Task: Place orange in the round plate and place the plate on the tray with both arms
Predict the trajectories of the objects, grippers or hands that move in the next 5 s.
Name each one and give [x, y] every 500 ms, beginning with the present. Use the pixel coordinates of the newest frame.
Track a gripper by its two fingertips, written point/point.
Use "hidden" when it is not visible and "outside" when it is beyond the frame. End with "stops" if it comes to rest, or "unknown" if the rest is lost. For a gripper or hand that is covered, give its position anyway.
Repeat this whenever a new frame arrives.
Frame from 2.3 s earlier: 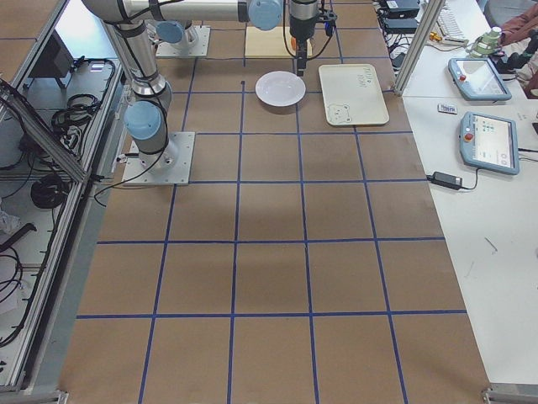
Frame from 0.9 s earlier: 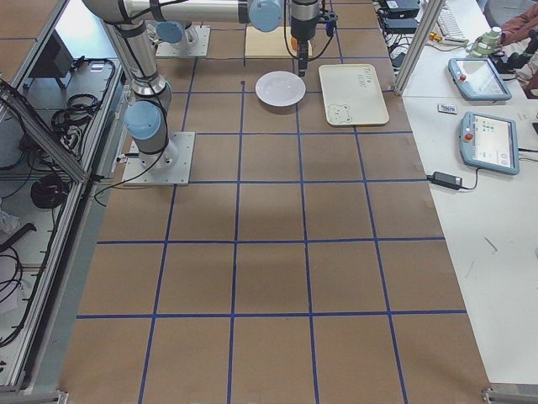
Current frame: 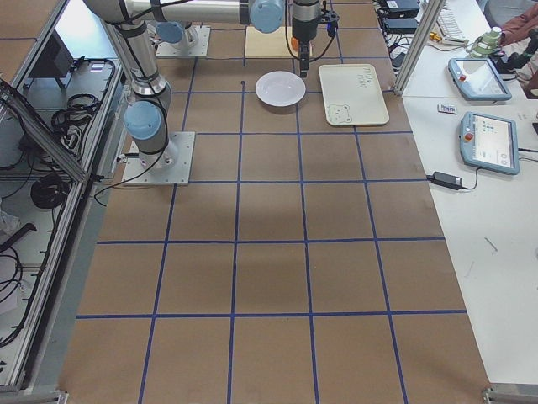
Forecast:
orange: [298, 42] [298, 42] [298, 42] [298, 41] [298, 41] [295, 46] [291, 53] [288, 62] [285, 73] [282, 83] hidden
robot's left gripper: outside outside [290, 2]/[290, 13] [305, 19]/[305, 31] [299, 33]/[299, 45] [297, 35]/[297, 44] [296, 35]/[296, 44] [283, 66]/[286, 75] [279, 77]/[282, 86] [295, 45]/[302, 55] outside/[311, 8]
robot's right gripper: [302, 60]/[303, 77] [302, 60]/[303, 77] [302, 59]/[303, 76] [302, 60]/[303, 77] [302, 60]/[303, 77] [301, 62]/[302, 78] [302, 63]/[302, 80] [302, 63]/[302, 80] [302, 65]/[302, 82] [302, 71]/[302, 89] [293, 89]/[291, 108]

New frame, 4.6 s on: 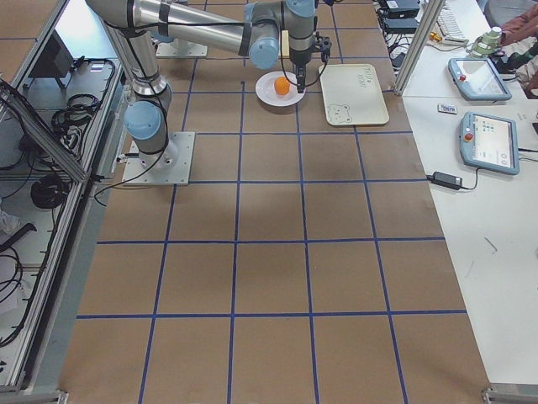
orange: [282, 86] hidden hidden [282, 86] [282, 86] [283, 85] [288, 83] [307, 75] [329, 69] [361, 75] [359, 82]
white round plate: [280, 88] [280, 88] [280, 88] [280, 88] [280, 88] [280, 87] [285, 85] [304, 77] [327, 73] [360, 79] [359, 87]
robot's left gripper: [299, 32]/[307, 41] outside/[310, 3] outside/[295, 2] outside/[288, 2] outside outside outside stops
robot's right gripper: [301, 74]/[301, 93] [291, 92]/[288, 111] [285, 93]/[281, 111] [282, 95]/[277, 113] [280, 98]/[277, 110] [278, 101]/[277, 106] [283, 97]/[282, 99] [294, 88]/[294, 89] [324, 83]/[324, 84] [355, 91]/[355, 92] [357, 96]/[356, 99]

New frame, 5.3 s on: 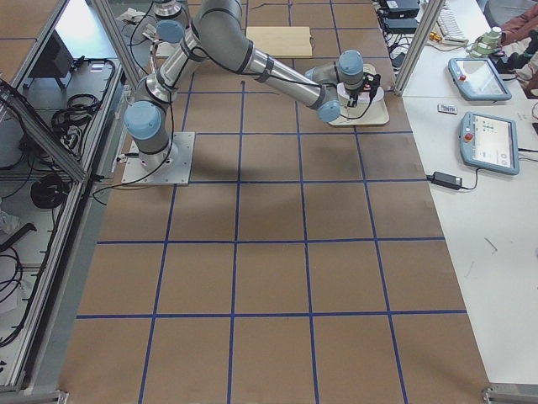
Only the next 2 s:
robot's right gripper: [358, 95]/[356, 103] [362, 93]/[362, 112] [347, 65]/[348, 82] [308, 42]/[313, 59] [304, 48]/[306, 65]

